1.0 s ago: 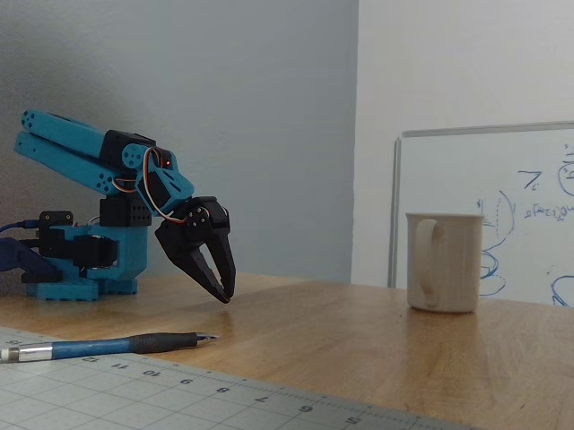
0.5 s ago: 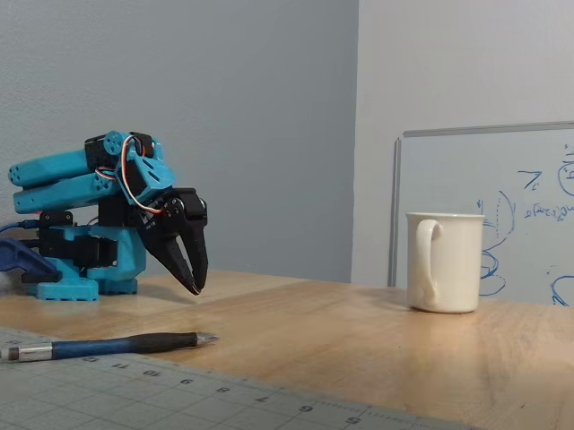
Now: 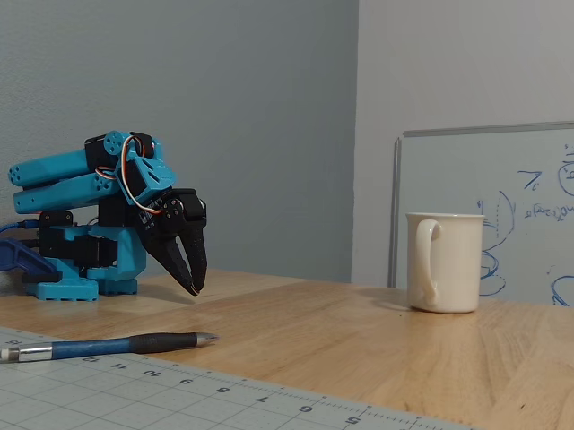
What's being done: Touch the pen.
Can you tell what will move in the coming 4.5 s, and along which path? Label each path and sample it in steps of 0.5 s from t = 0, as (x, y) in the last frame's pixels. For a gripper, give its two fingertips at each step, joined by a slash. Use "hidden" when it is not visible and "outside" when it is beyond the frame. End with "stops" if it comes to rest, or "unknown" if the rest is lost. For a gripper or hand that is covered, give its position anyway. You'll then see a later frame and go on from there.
gripper: (199, 292)/(199, 292) (199, 292)/(199, 292) (208, 284)/(208, 284) (217, 232)/(217, 232) (205, 276)/(205, 275) (147, 310)/(147, 310) (145, 327)/(145, 327) (145, 340)/(145, 340) stops

